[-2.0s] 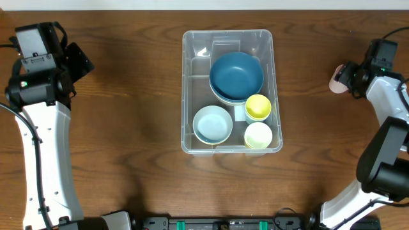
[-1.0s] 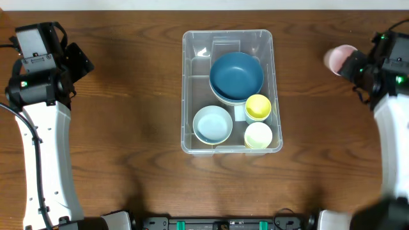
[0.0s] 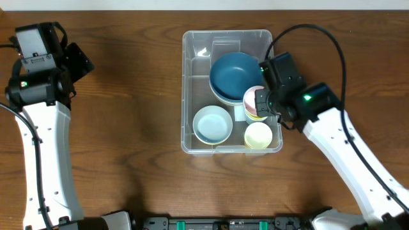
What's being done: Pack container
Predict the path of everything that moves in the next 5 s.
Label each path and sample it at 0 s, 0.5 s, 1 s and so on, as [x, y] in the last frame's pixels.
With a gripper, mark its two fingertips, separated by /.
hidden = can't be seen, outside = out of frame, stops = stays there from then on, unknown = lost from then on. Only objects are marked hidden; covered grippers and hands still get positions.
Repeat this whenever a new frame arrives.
robot's right gripper: [268, 99]/[268, 99] [272, 99]/[273, 99] [264, 99]/[283, 98] [297, 85]/[326, 89] [352, 138]/[400, 142] [373, 193]/outside [374, 227]/outside [369, 226]/outside outside [381, 219]/outside [337, 133]/[389, 130]

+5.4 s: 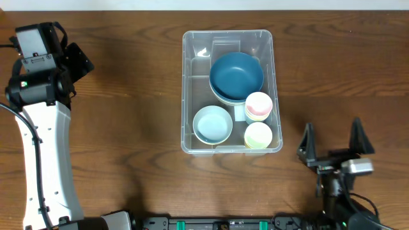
robot's left gripper: [42, 80]/[75, 59] [42, 80]/[75, 59] [42, 80]/[75, 59] [42, 80]/[75, 59] [42, 80]/[75, 59] [41, 86]/[74, 63] [23, 161]/[65, 137] [51, 194]/[90, 176] [77, 150]/[110, 134] [92, 126]/[126, 119] [102, 131]/[136, 126]
robot's right gripper: [308, 123]/[352, 118] [293, 125]/[331, 119] [294, 130]/[330, 126] stops

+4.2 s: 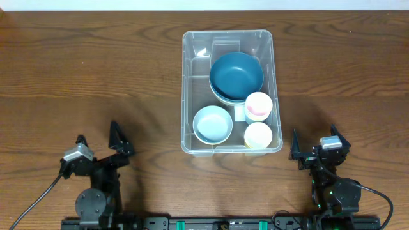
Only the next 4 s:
robot's left gripper: [82, 134]/[113, 121] [99, 128]/[132, 122] [103, 131]/[137, 128] stops

